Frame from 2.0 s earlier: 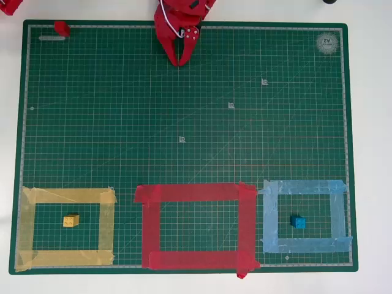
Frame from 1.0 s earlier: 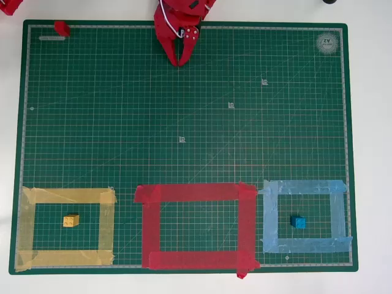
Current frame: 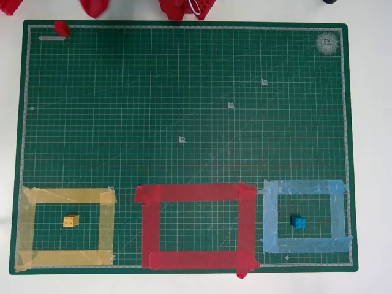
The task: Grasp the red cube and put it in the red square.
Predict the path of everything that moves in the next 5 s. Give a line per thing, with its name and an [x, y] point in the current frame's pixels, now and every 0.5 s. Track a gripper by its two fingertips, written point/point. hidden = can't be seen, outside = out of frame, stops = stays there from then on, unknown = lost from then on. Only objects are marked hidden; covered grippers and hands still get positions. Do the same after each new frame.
gripper: [104, 25]/[105, 26] outside outside/[45, 4] [58, 16]/[60, 30] [61, 18]/[63, 32] [56, 11]/[60, 25] [51, 4]/[53, 18] [51, 9]/[53, 23] [54, 23]/[56, 36] [55, 25]/[56, 38] [58, 27]/[59, 39]

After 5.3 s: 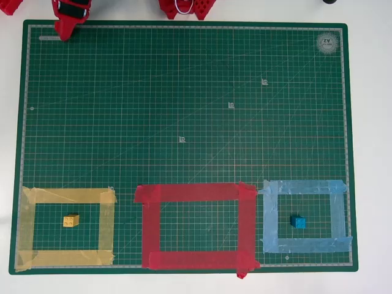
red cube: [62, 28] [61, 26] [64, 40] [79, 119] [104, 174] [146, 191] [187, 208] [192, 216] stops
gripper: [60, 26]/[61, 38] [60, 26]/[61, 35] [60, 25]/[61, 30] [28, 79]/[31, 84] [137, 196]/[142, 198] [200, 196]/[205, 196] [198, 211]/[204, 211] [191, 216]/[196, 216] [187, 216]/[193, 216] [187, 209]/[198, 210] [190, 150]/[200, 151]

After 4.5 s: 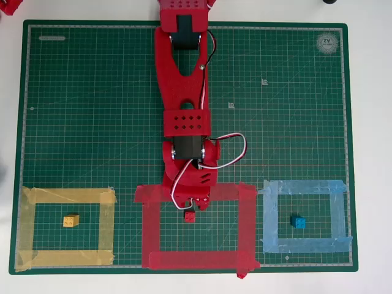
gripper: [187, 209]/[198, 210] [190, 150]/[200, 151] [181, 87]/[181, 87] [179, 72]/[179, 72] [179, 67]/[179, 67] stops

